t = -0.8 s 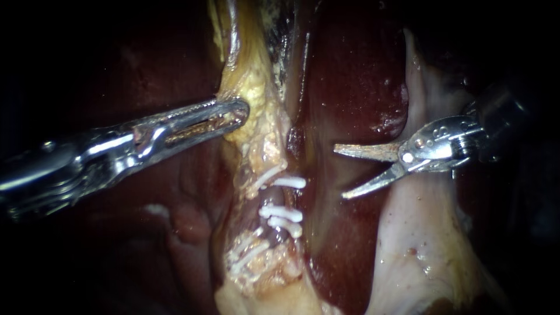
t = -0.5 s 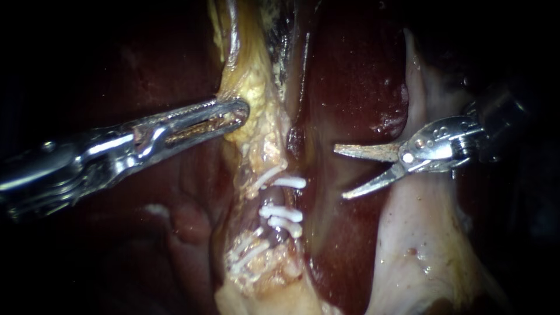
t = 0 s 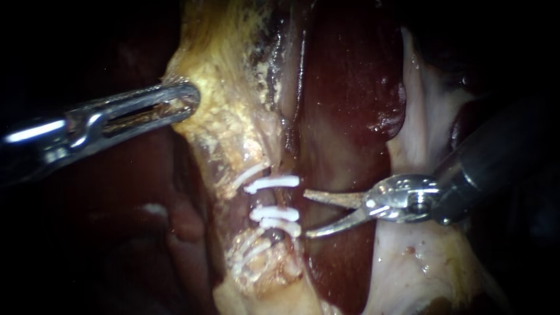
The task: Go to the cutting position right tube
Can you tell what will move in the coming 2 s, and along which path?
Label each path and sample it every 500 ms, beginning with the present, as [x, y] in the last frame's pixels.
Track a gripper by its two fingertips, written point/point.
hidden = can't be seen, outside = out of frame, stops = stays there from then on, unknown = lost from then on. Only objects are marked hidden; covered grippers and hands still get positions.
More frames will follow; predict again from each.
gallbladder with clipped tubes: [238, 114] [230, 114] [225, 114] stops
left gripper: [198, 91]/[194, 104] [181, 93]/[178, 107] [171, 95]/[169, 109] stops
right gripper: [304, 192]/[306, 234] [284, 192]/[278, 229] [263, 195]/[258, 229] [249, 198]/[247, 232] [245, 198]/[237, 231]

